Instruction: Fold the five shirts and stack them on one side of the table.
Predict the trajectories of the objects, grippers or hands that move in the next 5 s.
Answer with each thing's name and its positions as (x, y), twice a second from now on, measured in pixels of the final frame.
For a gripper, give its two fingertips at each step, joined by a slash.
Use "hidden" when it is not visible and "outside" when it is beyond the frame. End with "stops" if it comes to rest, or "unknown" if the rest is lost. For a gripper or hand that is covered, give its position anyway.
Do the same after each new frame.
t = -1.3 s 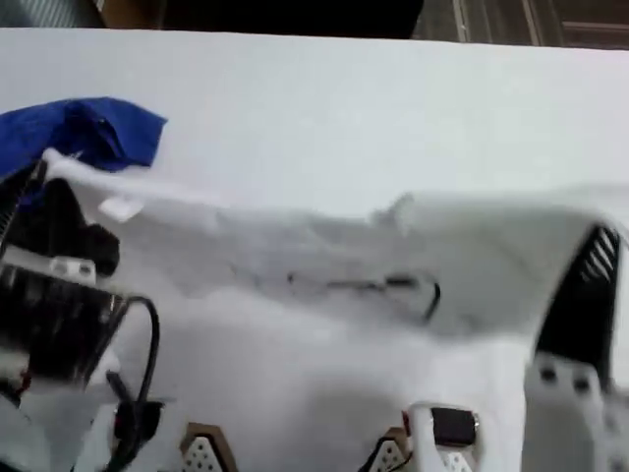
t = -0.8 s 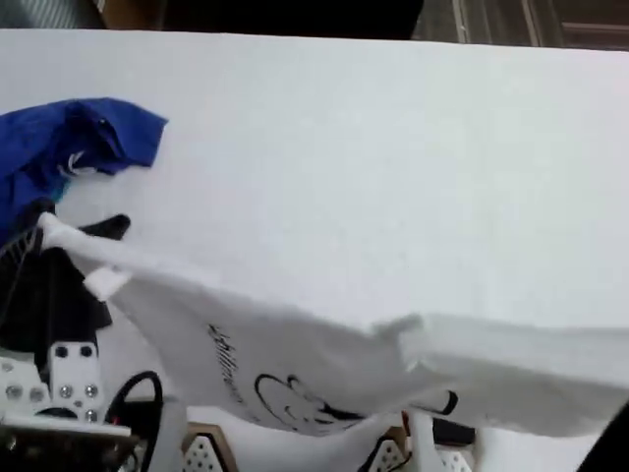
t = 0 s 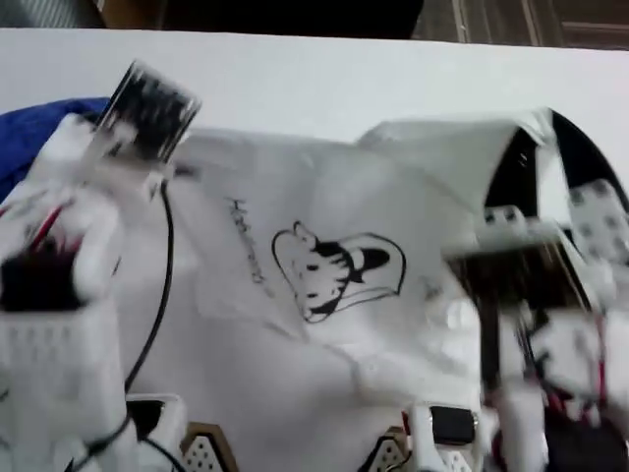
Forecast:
white printed T-shirt: (339, 251) (346, 244) (352, 238) (359, 231) (355, 217) (352, 203) (321, 197) (192, 232) (125, 273) (178, 232) (207, 262)
left gripper: (120, 133)/(131, 137) (146, 130)/(157, 134) (172, 127)/(182, 131) (199, 124)/(208, 128) (179, 109)/(189, 113) (159, 94)/(169, 98) (118, 91)/(128, 96) (17, 142)/(28, 147) (54, 160)/(64, 166) (156, 59)/(163, 72) (143, 120)/(151, 128)
right gripper: (523, 127)/(549, 112) (517, 112)/(539, 101) (511, 97)/(528, 90) (505, 82)/(517, 79) (511, 58)/(523, 55) (517, 35)/(530, 32) (537, 26)/(550, 24) (589, 86)/(604, 84) (556, 157)/(571, 156) (542, 176)/(555, 176) (500, 177)/(515, 174)

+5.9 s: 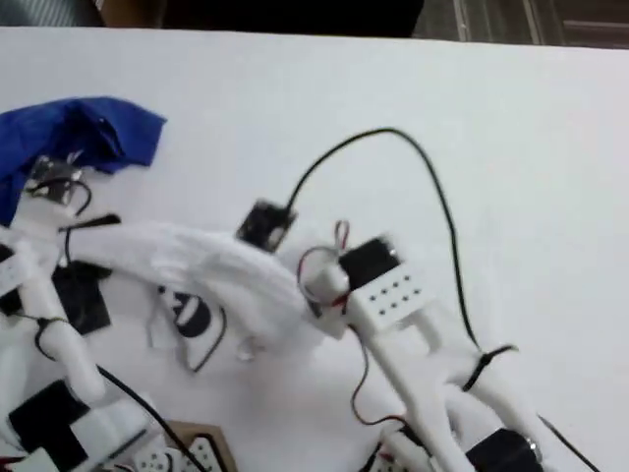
right gripper: (278, 286)/(295, 268) (254, 283)/(273, 264) (268, 248)/(290, 227) (266, 236)/(290, 214) (251, 253)/(273, 233) (250, 259)/(269, 243) (252, 259)/(264, 249) (260, 250)/(271, 239) (280, 223)/(301, 205) (250, 257)/(272, 237) (248, 260)/(270, 241)

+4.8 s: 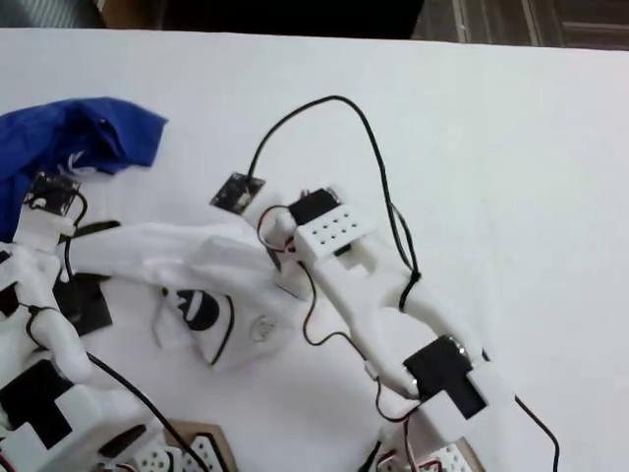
white printed T-shirt: (206, 281) (206, 281) (204, 282) (204, 282) (204, 279) (235, 251) (272, 231) (309, 231) (342, 229) (360, 258) (352, 309)
left gripper: (62, 251)/(69, 257) (62, 251)/(69, 257) (62, 251)/(69, 257) (62, 251)/(69, 257) (62, 251)/(69, 257) (98, 210)/(106, 215) (114, 176)/(123, 183) (86, 170)/(95, 181) (60, 165)/(70, 179) (54, 160)/(65, 174) (33, 184)/(43, 201)
right gripper: (248, 260)/(270, 241) (248, 260)/(269, 242) (225, 270)/(244, 255) (232, 268)/(241, 261) (233, 250)/(242, 242) (309, 181)/(318, 174) (405, 130)/(416, 121) (504, 124)/(518, 108) (590, 117)/(606, 94) (622, 214)/(625, 197) (627, 325)/(627, 308)

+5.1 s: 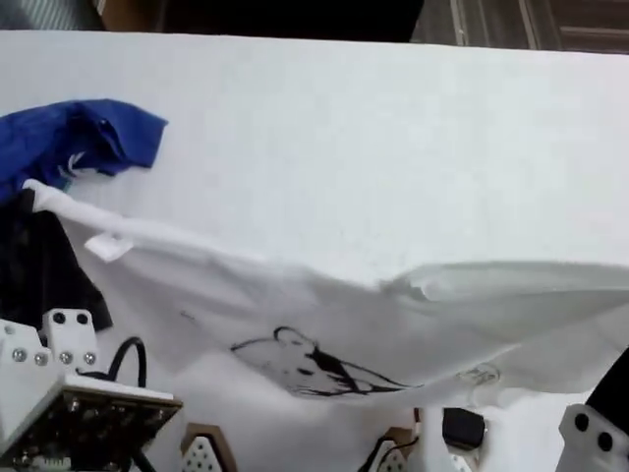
white printed T-shirt: (349, 320) (353, 307) (363, 304) (369, 296) (369, 246) (356, 216) (359, 206) (356, 236) (353, 259) (351, 272) (349, 275)
left gripper: (28, 191)/(38, 208) (46, 171)/(58, 187) (58, 188)/(71, 203) (79, 209)/(90, 223) (104, 162)/(115, 173) (148, 87)/(158, 94) (182, 71)/(192, 77) (195, 132)/(203, 137) (197, 198)/(206, 203) (201, 253)/(210, 257) (203, 286)/(212, 289)
right gripper: (627, 346)/(627, 329) (627, 321)/(627, 306) (627, 321)/(627, 306) (625, 267)/(627, 253) (619, 112)/(627, 100) (565, 75)/(579, 58) (543, 42)/(558, 28) (521, 103)/(532, 97) (498, 175)/(509, 169) (471, 255)/(482, 249) (455, 321)/(466, 315)

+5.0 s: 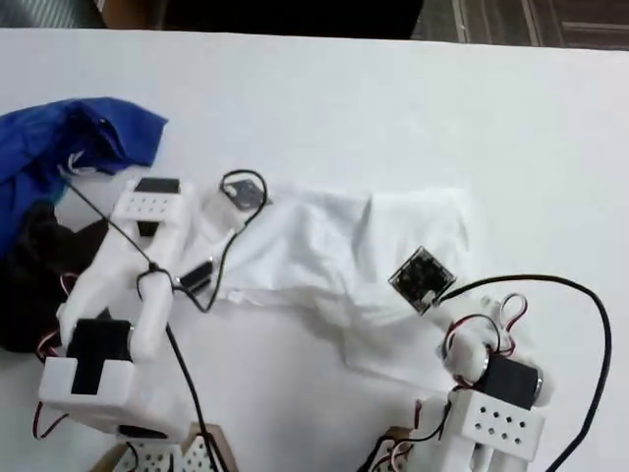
white printed T-shirt: (349, 275) (347, 275) (347, 275) (347, 275) (347, 275) (344, 275) (337, 274) (333, 273) stops
left gripper: (203, 286)/(212, 289) (201, 301)/(200, 270) (193, 216)/(174, 199) (223, 214)/(200, 199) (236, 211)/(214, 196) (230, 211)/(215, 201) (209, 210)/(200, 204) (201, 222)/(191, 216) (202, 246)/(189, 236) (200, 261)/(185, 249) (184, 243)/(169, 230)
right gripper: (455, 321)/(466, 315) (453, 322)/(483, 300) (458, 274)/(491, 248) (438, 242)/(466, 226) (431, 236)/(457, 223) (430, 234)/(447, 226) (430, 234)/(442, 229) (422, 248)/(435, 241) (407, 272)/(423, 262) (398, 293)/(416, 281) (415, 303)/(429, 293)

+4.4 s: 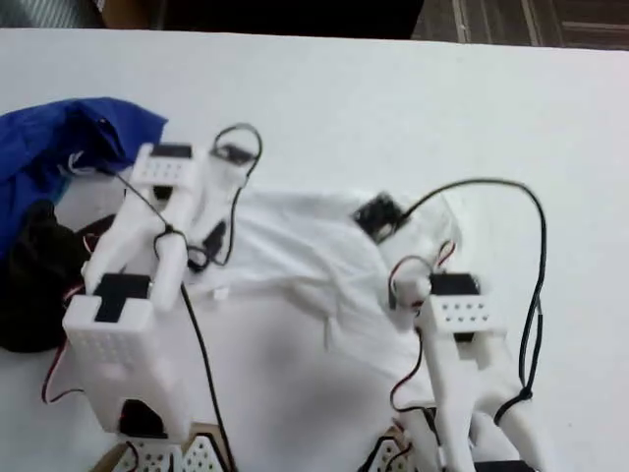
left gripper: (203, 265)/(188, 253) (187, 247)/(172, 234) (171, 229)/(157, 214) (194, 233)/(178, 220) (195, 214)/(187, 208) (181, 197)/(172, 191) (182, 248)/(166, 237) (178, 265)/(162, 254) (170, 259)/(159, 251) (171, 255)/(161, 247) (177, 251)/(165, 242)
right gripper: (395, 291)/(413, 278) (412, 301)/(427, 291) (429, 311)/(440, 303) (376, 310)/(398, 290) (359, 337)/(375, 324) (371, 296)/(391, 277) (420, 219)/(442, 207) (446, 187)/(465, 179) (456, 184)/(470, 179) (442, 208)/(454, 203) (411, 251)/(425, 243)

